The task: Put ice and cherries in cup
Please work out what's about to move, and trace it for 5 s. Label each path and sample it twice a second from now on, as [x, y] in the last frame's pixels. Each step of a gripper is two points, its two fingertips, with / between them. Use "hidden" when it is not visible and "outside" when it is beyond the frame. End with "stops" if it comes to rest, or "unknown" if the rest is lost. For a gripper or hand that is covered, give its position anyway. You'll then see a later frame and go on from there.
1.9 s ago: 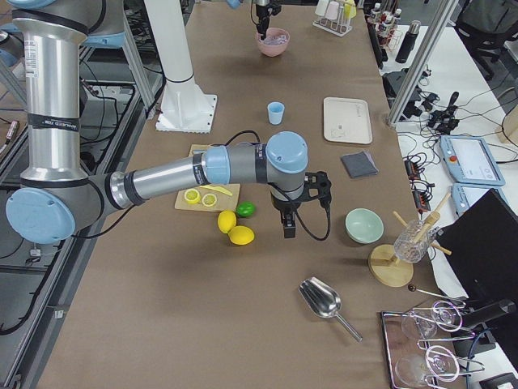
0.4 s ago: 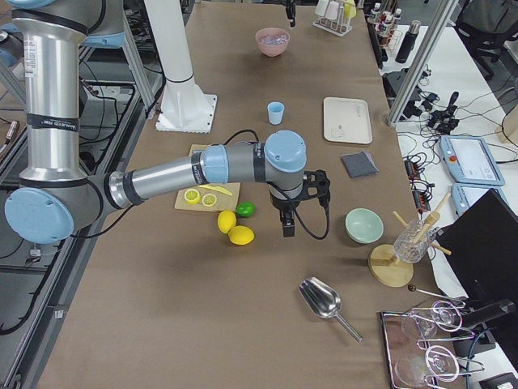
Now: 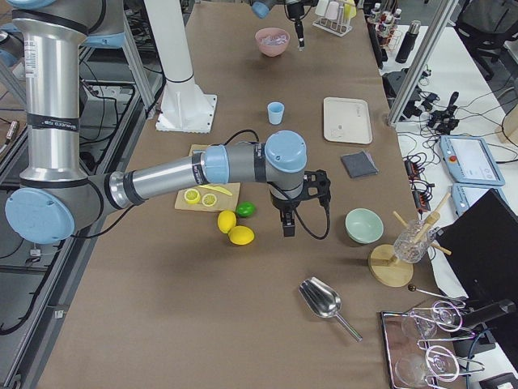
clear ice cube: [301, 49] [290, 78] [284, 95] [281, 101] hidden hidden hidden hidden hidden hidden hidden
robot's left gripper: [301, 49]/[301, 49] [290, 82]/[290, 83] [284, 101]/[284, 101] [281, 103]/[281, 104] [278, 98]/[277, 101] [286, 64]/[284, 69] [301, 25]/[299, 31] [305, 9]/[303, 14] [306, 4]/[304, 9] stops
robot's right gripper: [285, 204]/[288, 232] [285, 204]/[289, 232] [285, 204]/[289, 232] [286, 203]/[290, 231] [290, 199]/[294, 227] [309, 167]/[314, 191] [299, 153]/[308, 172] [280, 152]/[293, 167] [278, 163]/[292, 176] [270, 165]/[286, 178] [270, 171]/[285, 184]

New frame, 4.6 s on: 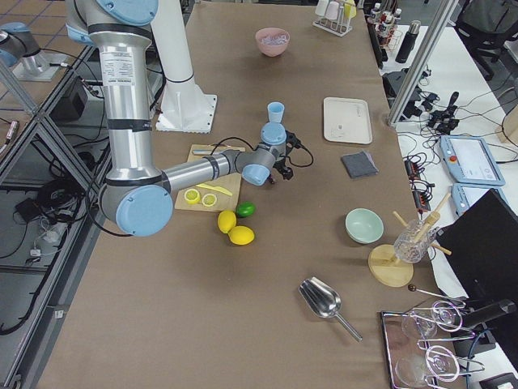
dark red cherries: [271, 179] [271, 179] [271, 179] [271, 179] [271, 179] [271, 178] [277, 168] hidden hidden hidden [268, 99]
robot's right gripper: [270, 166]/[285, 178] [270, 173]/[286, 185] [270, 176]/[284, 187] [271, 178]/[282, 187] [276, 181]/[278, 183] [276, 178]/[277, 179] [281, 167]/[282, 168] [288, 132]/[289, 133] [280, 97]/[281, 98] [269, 92]/[269, 93] [268, 92]/[268, 93]

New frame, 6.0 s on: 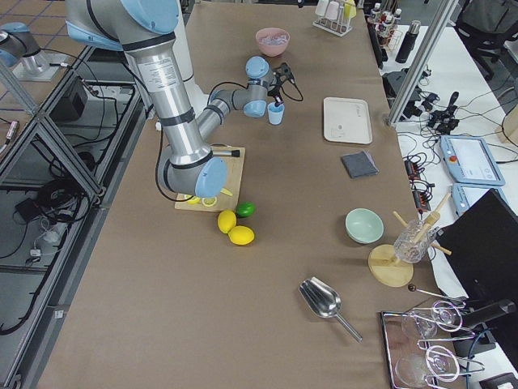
robot's left gripper: [300, 7]/[299, 12] [301, 8]/[300, 13] [301, 8]/[300, 13] [302, 7]/[301, 12] [306, 6]/[306, 13] outside/[307, 8] outside outside stops
robot's right gripper: [279, 100]/[280, 101] [278, 104]/[279, 105] [274, 96]/[280, 108] [282, 96]/[289, 112] [302, 131]/[309, 148] [308, 184]/[318, 203] [279, 231]/[284, 259] [259, 250]/[258, 281] stops

